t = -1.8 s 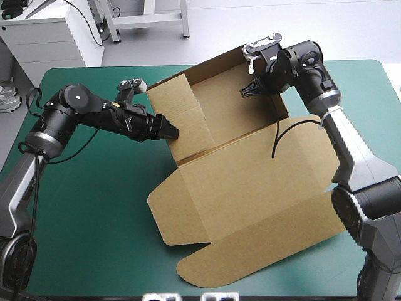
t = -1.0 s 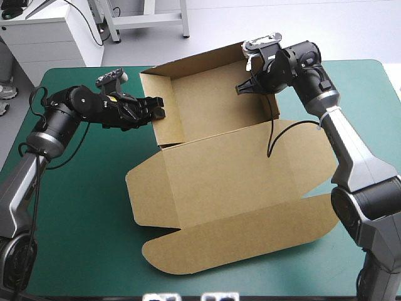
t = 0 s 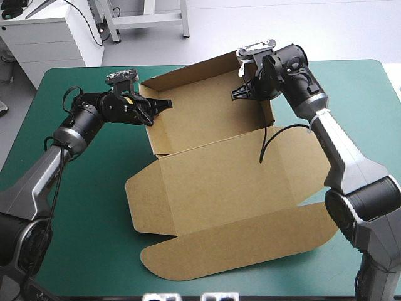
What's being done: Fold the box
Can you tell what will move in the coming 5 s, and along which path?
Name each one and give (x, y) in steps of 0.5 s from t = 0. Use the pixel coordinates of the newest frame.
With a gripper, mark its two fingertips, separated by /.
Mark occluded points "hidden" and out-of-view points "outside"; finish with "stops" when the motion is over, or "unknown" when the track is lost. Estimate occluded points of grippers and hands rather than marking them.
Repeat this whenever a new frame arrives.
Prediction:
brown cardboard box: (227, 174) (221, 184) (218, 189) (219, 189) (221, 189) (224, 189) (229, 188) stops
left gripper: (152, 123)/(147, 123) (155, 126)/(149, 127) (158, 129)/(151, 129) (160, 131)/(154, 130) (167, 131)/(149, 130) (167, 133)/(143, 135) (174, 122)/(153, 125) (176, 120)/(154, 122) (158, 88)/(135, 93) (128, 105)/(105, 94) (89, 196)/(75, 155)
right gripper: (256, 102)/(264, 100) (250, 115)/(258, 114) (249, 122)/(256, 121) (249, 125)/(257, 123) (242, 125)/(265, 120) (242, 125)/(266, 119) (252, 118)/(275, 111) (255, 115)/(278, 109) (258, 87)/(280, 88) (264, 77)/(287, 75) (254, 86)/(274, 89)

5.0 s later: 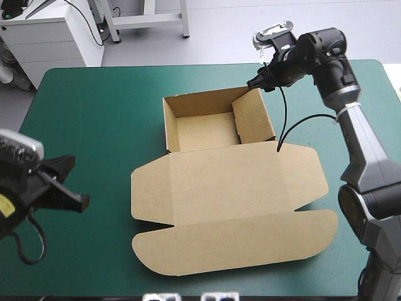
brown cardboard box: (230, 187) (230, 187) (237, 185) (291, 175) (353, 165) (359, 166) stops
left gripper: (87, 201)/(74, 158) (89, 267)/(73, 221) (83, 280)/(67, 233) (83, 280)/(67, 233) (83, 280)/(67, 233) (83, 279)/(65, 232) (83, 279)/(65, 232) (83, 279)/(65, 232) (83, 279)/(65, 232) (85, 279)/(68, 233) (86, 278)/(70, 232)
right gripper: (254, 87)/(273, 90) (253, 114)/(275, 107) (261, 118)/(271, 115) (320, 115)/(326, 114) (396, 116)/(396, 117) (400, 110)/(400, 112) (400, 60)/(400, 58) (378, 80)/(400, 61) (340, 237)/(371, 186) (319, 279)/(346, 228) (315, 278)/(340, 231)

